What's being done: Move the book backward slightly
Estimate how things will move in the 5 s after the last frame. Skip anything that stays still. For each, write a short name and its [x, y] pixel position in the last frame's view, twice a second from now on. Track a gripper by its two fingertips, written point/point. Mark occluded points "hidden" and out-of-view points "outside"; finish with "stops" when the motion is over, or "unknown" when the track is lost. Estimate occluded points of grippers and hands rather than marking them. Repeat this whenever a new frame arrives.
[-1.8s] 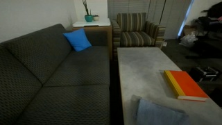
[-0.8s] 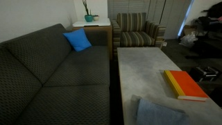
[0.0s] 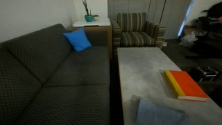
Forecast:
gripper: outside outside outside outside outside outside outside outside outside/[217, 58] outside/[217, 57] outside/[210, 62]

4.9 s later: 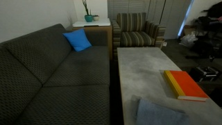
orange book with yellow spine: [185, 85] [185, 85] [185, 85] [185, 85] [185, 85] [185, 85] [185, 85] [185, 85] [184, 85] [181, 85] [177, 85]
gripper: outside/[211, 61] outside/[208, 69] outside/[205, 77] [215, 77]/[199, 76] [210, 78]/[201, 78] [205, 80]/[205, 80] [202, 83]/[202, 83] [198, 86]/[198, 86] [198, 87]/[198, 87] [195, 87]/[195, 87] [192, 87]/[192, 87]

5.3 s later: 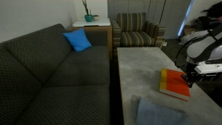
orange book with yellow spine: [174, 84] [170, 83] stops
gripper: [189, 87]/[189, 87] [186, 86]/[186, 86] [194, 82]/[194, 82] [189, 80]/[189, 80] [182, 75]/[181, 75] [187, 73]/[187, 73] [195, 75]/[195, 75] [195, 78]/[195, 78] stops

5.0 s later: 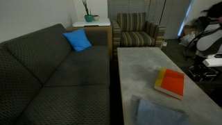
gripper: [194, 79]/[194, 79] [193, 82]/[193, 82] [187, 82]/[187, 82] [185, 86]/[185, 86] [193, 97]/[193, 97] [196, 104]/[196, 104] [190, 103]/[189, 103] [178, 98]/[178, 98] [170, 94]/[170, 94] [164, 89]/[164, 89] [163, 88]/[163, 88]

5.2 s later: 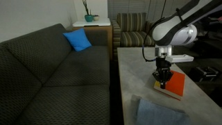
gripper: [163, 88]/[163, 88] [162, 88]/[162, 88] [160, 85]/[160, 85] [161, 85]/[161, 85] [162, 86]/[162, 86] [158, 81]/[158, 81] [152, 78]/[152, 78] [152, 82]/[152, 82] [157, 81]/[157, 81] stops

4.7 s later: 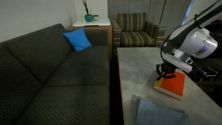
orange book with yellow spine: [170, 83] [170, 83] [170, 83] [170, 83] [170, 83] [171, 81] [173, 79] stops
gripper: [158, 81]/[158, 80] [155, 80]/[155, 80] [155, 85]/[155, 85] [162, 89]/[162, 89] [175, 97]/[175, 97] [181, 97]/[181, 97] [189, 92]/[189, 92] [190, 92]/[190, 92] [184, 87]/[184, 87] [189, 76]/[189, 76] [191, 73]/[191, 73]

